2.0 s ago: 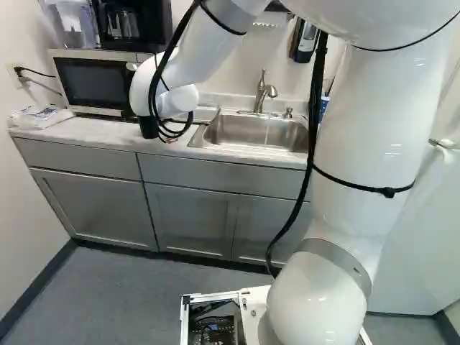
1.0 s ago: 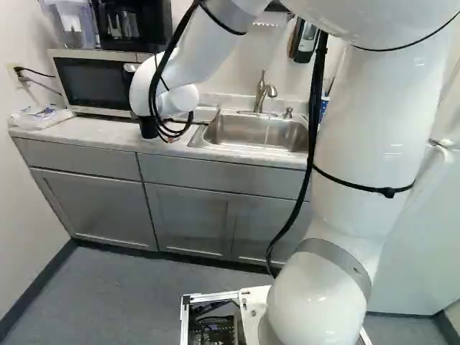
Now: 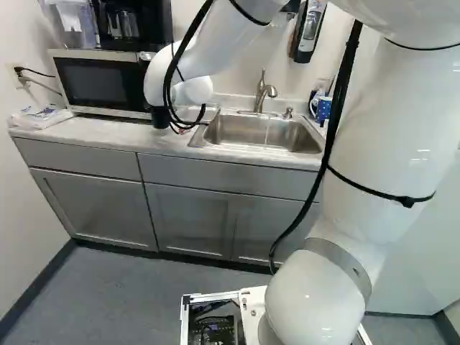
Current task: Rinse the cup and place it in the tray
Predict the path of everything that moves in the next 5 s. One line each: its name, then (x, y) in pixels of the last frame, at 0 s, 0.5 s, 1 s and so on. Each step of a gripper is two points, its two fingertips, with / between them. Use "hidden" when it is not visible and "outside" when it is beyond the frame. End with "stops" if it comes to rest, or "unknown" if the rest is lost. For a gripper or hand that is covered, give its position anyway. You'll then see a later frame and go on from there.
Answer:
robot gripper: (174, 84)/(196, 86) (185, 81)/(207, 83) (193, 79)/(215, 81) (201, 78)/(223, 80) (210, 77)/(231, 79) (218, 77)/(239, 79) (227, 77)/(248, 79) (235, 77)/(257, 80) (242, 78)/(264, 81) stops

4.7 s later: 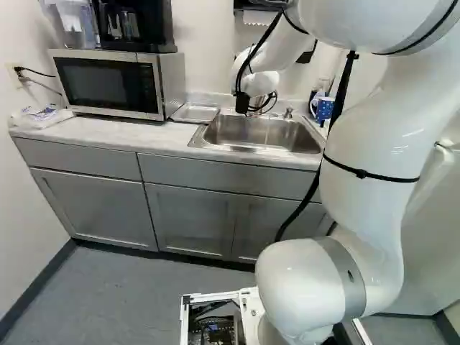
robot gripper: (243, 79)/(264, 81) (243, 84)/(264, 86) (243, 89)/(264, 92) (242, 96)/(263, 99) (241, 101)/(262, 103) (241, 105)/(262, 107) (241, 108)/(262, 110) (249, 109)/(269, 111) (256, 110)/(276, 112) (262, 111)/(282, 113) (263, 111)/(283, 113)

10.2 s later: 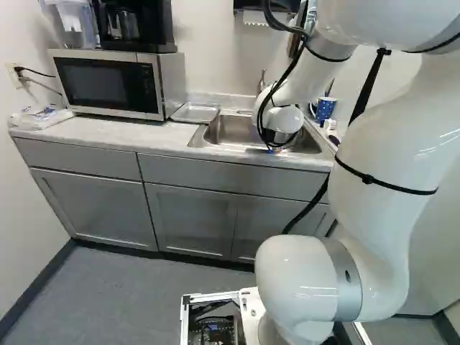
robot gripper: (263, 110)/(283, 112) (263, 110)/(283, 112) (260, 110)/(281, 112) (254, 110)/(274, 112) (247, 109)/(267, 111) (242, 105)/(262, 107) (240, 98)/(261, 100) (239, 92)/(261, 94) (239, 85)/(260, 87) (239, 79)/(261, 81) (239, 77)/(261, 81)

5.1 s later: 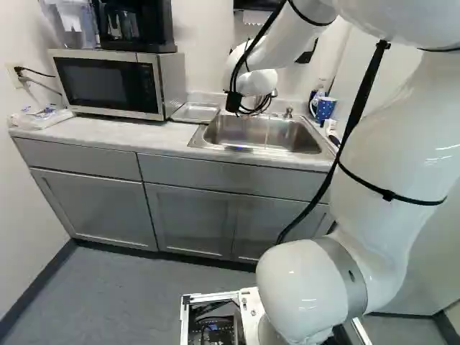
robot gripper: (239, 77)/(261, 81) (241, 75)/(260, 86) (244, 75)/(257, 89) (247, 75)/(255, 93) (251, 75)/(252, 96) (254, 76)/(248, 96) stops

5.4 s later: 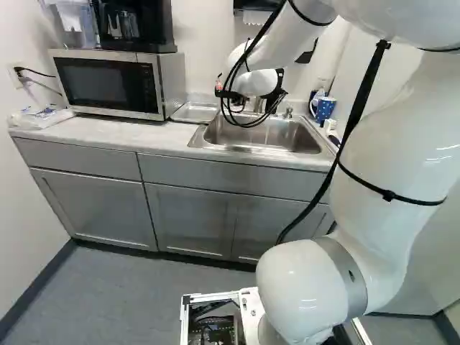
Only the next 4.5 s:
robot gripper: (258, 78)/(244, 95) (258, 78)/(244, 94) (259, 79)/(243, 94) (259, 79)/(243, 93) (259, 79)/(243, 93) (259, 79)/(243, 93) (257, 77)/(245, 95) (254, 76)/(248, 96) (250, 75)/(252, 95) (246, 75)/(256, 93)

